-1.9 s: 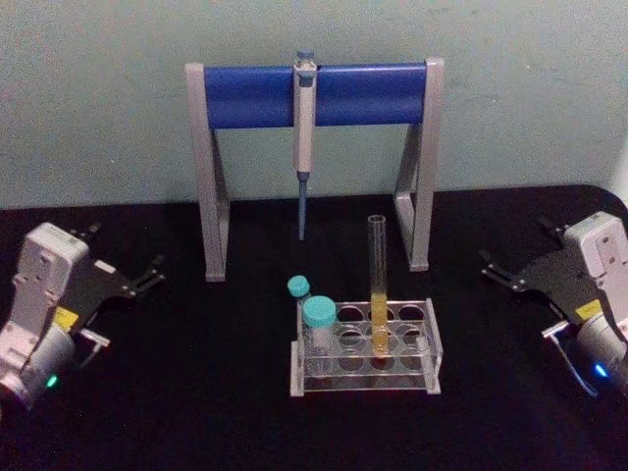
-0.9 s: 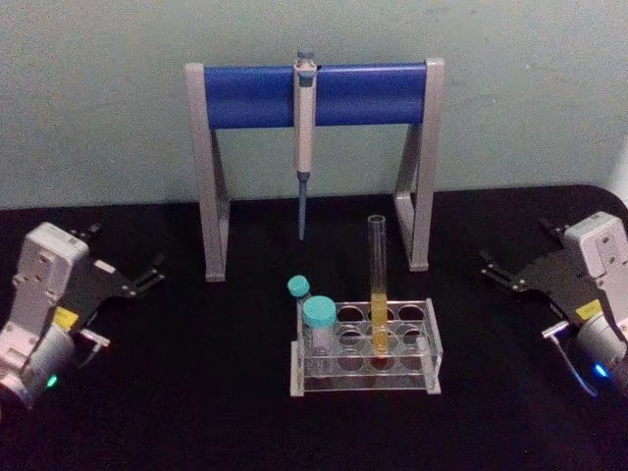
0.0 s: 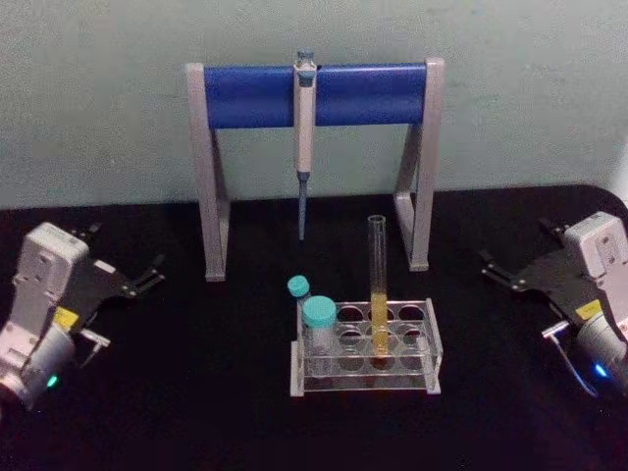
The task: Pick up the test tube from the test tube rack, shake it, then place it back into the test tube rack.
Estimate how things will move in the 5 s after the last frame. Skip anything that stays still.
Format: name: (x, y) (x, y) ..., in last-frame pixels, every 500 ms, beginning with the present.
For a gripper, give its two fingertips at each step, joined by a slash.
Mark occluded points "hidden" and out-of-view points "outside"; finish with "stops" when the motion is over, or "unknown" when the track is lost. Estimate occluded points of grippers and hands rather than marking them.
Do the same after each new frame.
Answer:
robot's right gripper: (487, 252)/(543, 221) (487, 251)/(543, 221) (468, 256)/(523, 225) (425, 267)/(477, 235) (392, 274)/(438, 240) (373, 277)/(414, 241) (360, 275)/(399, 239) (357, 274)/(396, 239) (361, 270)/(392, 242) (372, 262)/(384, 250) (374, 261)/(383, 252)

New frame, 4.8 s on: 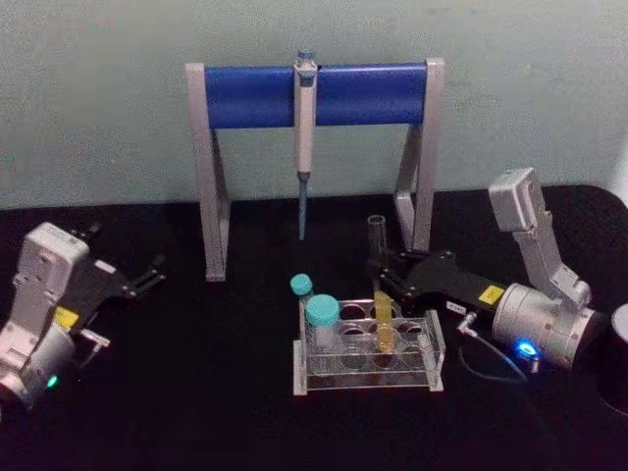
glass test tube with yellow liquid: (381, 286) (382, 280) (387, 263) (395, 225) (387, 214) (394, 226) (409, 251) (388, 240) (385, 214) (403, 212) (411, 223)
robot's right gripper: (374, 260)/(383, 252) (375, 256)/(385, 248) (384, 241)/(394, 232) (392, 205)/(403, 195) (381, 192)/(391, 182) (406, 190)/(416, 181) (409, 229)/(419, 218) (370, 217)/(380, 207) (386, 191)/(396, 182) (399, 190)/(410, 181) (417, 198)/(427, 188)

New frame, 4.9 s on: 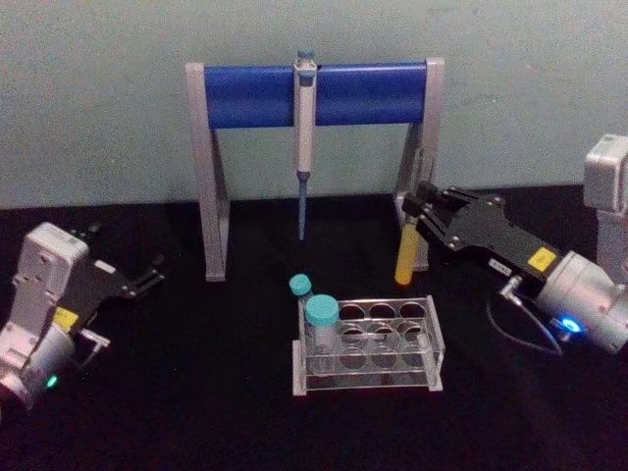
glass test tube with yellow liquid: (414, 216) (399, 250) (382, 244) (385, 220) (395, 214) (398, 219) (389, 237) (380, 256) (382, 227) (388, 212) (394, 211)
robot's right gripper: (413, 195)/(424, 185) (409, 234)/(419, 223) (373, 226)/(382, 215) (385, 193)/(394, 184) (391, 192)/(401, 183) (404, 194)/(414, 184) (427, 217)/(438, 207) (379, 231)/(389, 220) (369, 199)/(379, 190) (390, 190)/(400, 181) (390, 188)/(400, 179)

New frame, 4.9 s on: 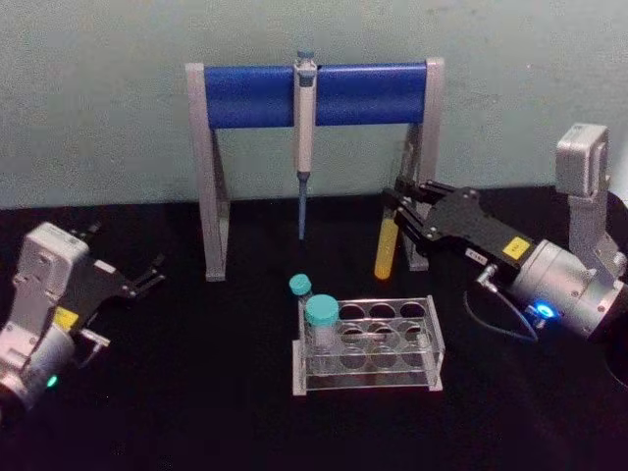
glass test tube with yellow liquid: (394, 210) (394, 217) (396, 231) (398, 248) (394, 253) (389, 263) (388, 278) (385, 282) (382, 287) (379, 291) (377, 291)
robot's right gripper: (390, 188)/(401, 179) (389, 190)/(399, 181) (395, 214)/(405, 204) (395, 228)/(406, 218) (392, 231)/(402, 221) (386, 243)/(396, 233) (385, 257)/(395, 248) (384, 269)/(394, 260) (385, 269)/(395, 260) (380, 272)/(397, 256) (370, 282)/(406, 248)

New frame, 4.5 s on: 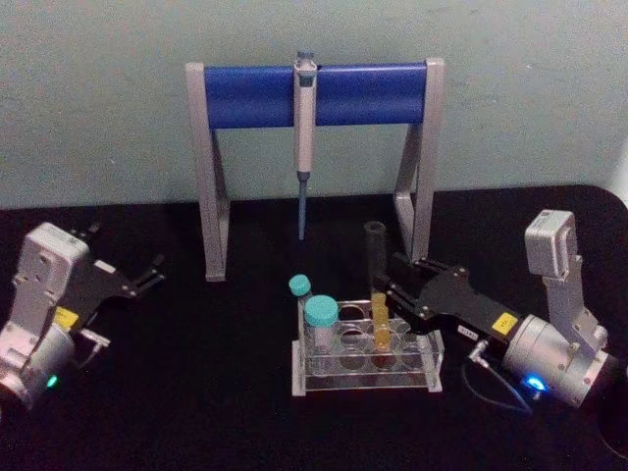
robot's right gripper: (380, 272)/(397, 256) (370, 282)/(406, 248) (383, 275)/(426, 238) (470, 257)/(529, 234) (462, 296)/(519, 279) (451, 308)/(505, 290) stops

